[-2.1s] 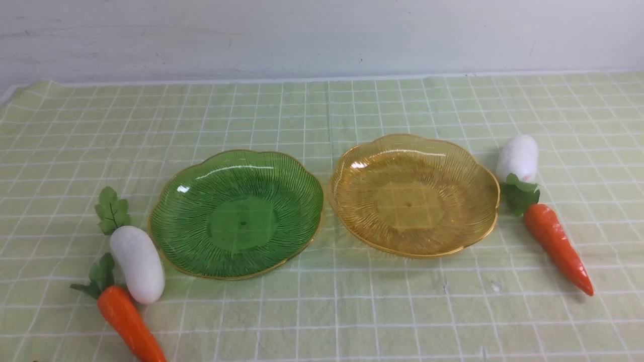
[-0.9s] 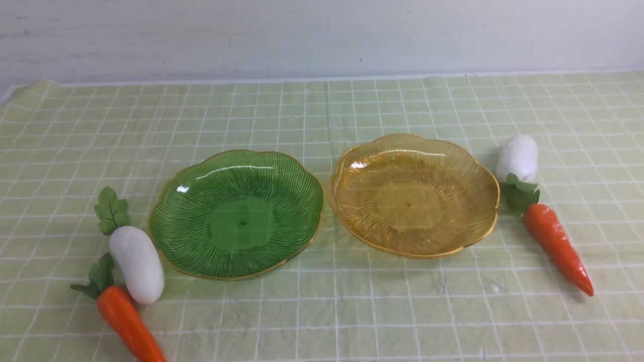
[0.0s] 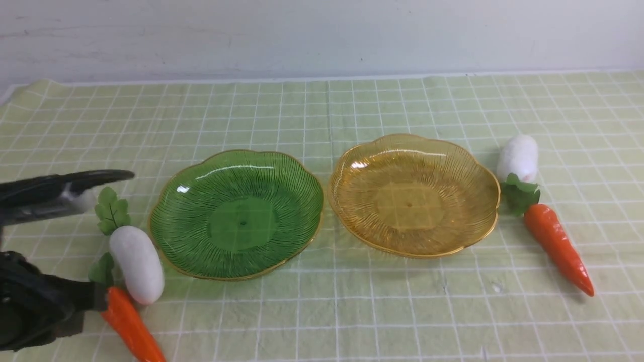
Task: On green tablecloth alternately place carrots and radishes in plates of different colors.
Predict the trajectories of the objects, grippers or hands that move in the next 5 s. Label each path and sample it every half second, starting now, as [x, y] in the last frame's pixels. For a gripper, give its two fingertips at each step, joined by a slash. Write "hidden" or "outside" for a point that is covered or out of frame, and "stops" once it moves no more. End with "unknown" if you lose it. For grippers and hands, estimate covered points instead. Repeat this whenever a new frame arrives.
orange toy carrot: [124, 316] [124, 316] [124, 316] [120, 319] [113, 273] [182, 195] [220, 212] [227, 213] stops
orange toy carrot: [551, 238] [551, 238] [551, 238] [551, 238] [552, 239] [518, 212] [400, 170] [294, 178] [277, 194] [259, 211] [253, 217]
white toy radish: [132, 252] [132, 252] [132, 252] [132, 252] [135, 253] [135, 253] [135, 253] [134, 255] [132, 257] [131, 260] [178, 248]
white toy radish: [517, 164] [517, 164] [517, 164] [517, 164] [517, 164] [517, 164] [513, 160] [506, 155] stops
robot's left gripper: [69, 318]/[69, 318] [125, 333]/[125, 333] [105, 333]/[151, 321] [121, 352]/[152, 344] [98, 296]/[119, 291] [188, 209]/[203, 208] [190, 208]/[231, 199] [89, 219]/[89, 219] [93, 239]/[134, 223] [105, 254]/[143, 236] [103, 259]/[136, 247]
robot's right gripper: outside outside [642, 232]/[642, 232] [594, 225]/[625, 226] [553, 242]/[601, 244] [555, 244]/[572, 246] [369, 178]/[383, 179] [268, 199]/[296, 202] [281, 139]/[319, 132] [293, 117]/[333, 107] [298, 112]/[339, 102]

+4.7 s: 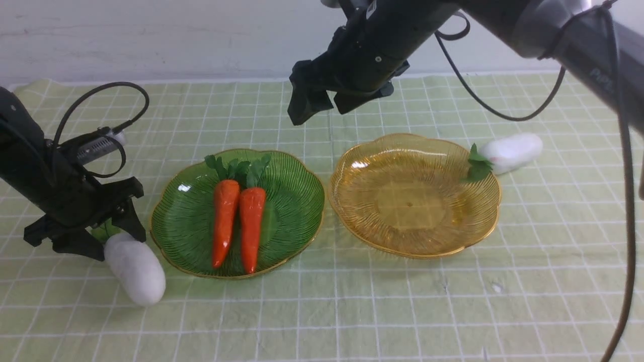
white toy radish: [130, 261] [209, 239] [289, 216] [368, 193] [391, 192] [418, 179] [421, 177] stops
white toy radish: [506, 155] [507, 155] [508, 155] [509, 155] [513, 161] [517, 163] [476, 159] [426, 186] [412, 207] stops
robot's left gripper: [109, 255]/[141, 240] [86, 225]/[121, 214] [266, 129]/[299, 125] [357, 172]/[386, 174] [350, 156]/[394, 163] [341, 128]/[352, 130] [268, 90]/[268, 90] [221, 166]/[221, 166] [173, 152]/[173, 152] [5, 186]/[5, 186] [17, 272]/[17, 272]
robot's right gripper: [293, 117]/[333, 107] [336, 77]/[376, 66] [526, 19]/[564, 23] [524, 91]/[554, 112] [512, 127]/[545, 149] [501, 152]/[527, 167] [497, 49]/[529, 59] [378, 194]/[410, 187] [425, 109]/[444, 104] outside outside

